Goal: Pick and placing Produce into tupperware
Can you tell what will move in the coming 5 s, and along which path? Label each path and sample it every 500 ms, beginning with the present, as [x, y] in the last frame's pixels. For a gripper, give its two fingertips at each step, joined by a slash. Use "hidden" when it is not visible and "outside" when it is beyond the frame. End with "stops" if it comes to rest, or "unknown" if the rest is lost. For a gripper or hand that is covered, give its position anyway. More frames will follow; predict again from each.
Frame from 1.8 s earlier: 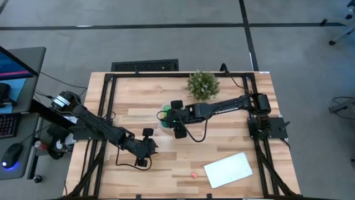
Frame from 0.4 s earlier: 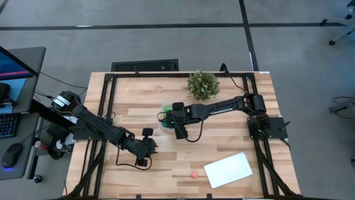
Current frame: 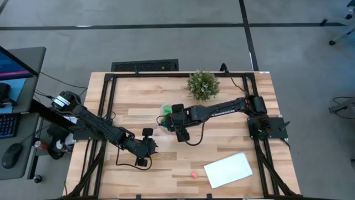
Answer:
robot's right gripper: [176, 129]/[174, 119] [187, 144]/[184, 134] [192, 162]/[189, 151] [195, 170]/[194, 159] [199, 173]/[197, 161] [198, 179]/[195, 167] [196, 178]/[193, 167] stops

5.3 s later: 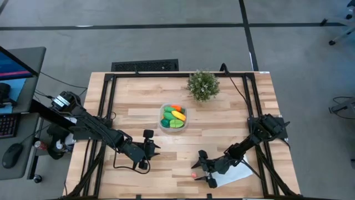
small pink toy produce: [194, 175] [193, 174] [193, 173] [192, 172] [190, 167] [186, 152] [181, 137] [176, 126] [173, 120] [172, 116] [170, 113]
robot's right gripper: [194, 179]/[191, 169] [194, 176]/[192, 169] [194, 175]/[193, 170] [193, 175]/[192, 170] [190, 170]/[189, 166] [186, 156]/[185, 152] [182, 137]/[182, 133] [177, 127]/[177, 123] [173, 121]/[173, 117] [172, 117]/[173, 113] [170, 117]/[170, 113]

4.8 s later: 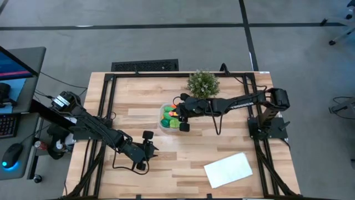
small pink toy produce: [171, 113] [168, 112] [164, 111] [163, 111] [163, 112] [163, 112] hidden [163, 110] stops
robot's left gripper: [158, 150]/[157, 155] [158, 150]/[157, 155] [157, 150]/[156, 155] [157, 152]/[156, 156] [157, 152]/[156, 156] [157, 152]/[156, 156] [157, 152]/[156, 157] [159, 146]/[158, 151] [161, 134]/[162, 138] [150, 138]/[151, 142] [140, 146]/[139, 152]
robot's right gripper: [171, 116]/[171, 112] [167, 117]/[167, 114] [163, 114]/[163, 111] [165, 114]/[165, 110] [165, 114]/[165, 110] [164, 115]/[165, 109] [163, 120]/[163, 113] [173, 125]/[173, 119] [175, 131]/[174, 125] [175, 135]/[174, 128] [196, 127]/[194, 120]

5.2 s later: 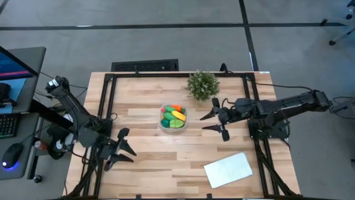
robot's left gripper: [137, 155]/[135, 160] [139, 137]/[136, 142] [127, 130]/[125, 135] [125, 126]/[123, 131] [126, 119]/[125, 124] [131, 121]/[130, 126] [133, 121]/[132, 126] [135, 113]/[134, 118] [137, 119]/[136, 123] [139, 119]/[138, 124] [140, 115]/[140, 120]
robot's right gripper: [202, 128]/[200, 120] [201, 126]/[200, 119] [205, 119]/[204, 111] [212, 115]/[211, 108] [213, 113]/[213, 106] [212, 112]/[212, 105] [212, 114]/[212, 107] stops

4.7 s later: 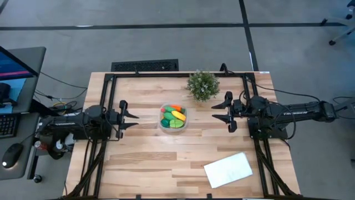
robot's right gripper: [212, 115]/[211, 108] [212, 113]/[212, 106] [215, 112]/[214, 106] [216, 119]/[215, 112] [220, 116]/[219, 109] [227, 115]/[227, 108] [226, 119]/[225, 112] [224, 125]/[223, 118] [223, 123]/[222, 116] stops

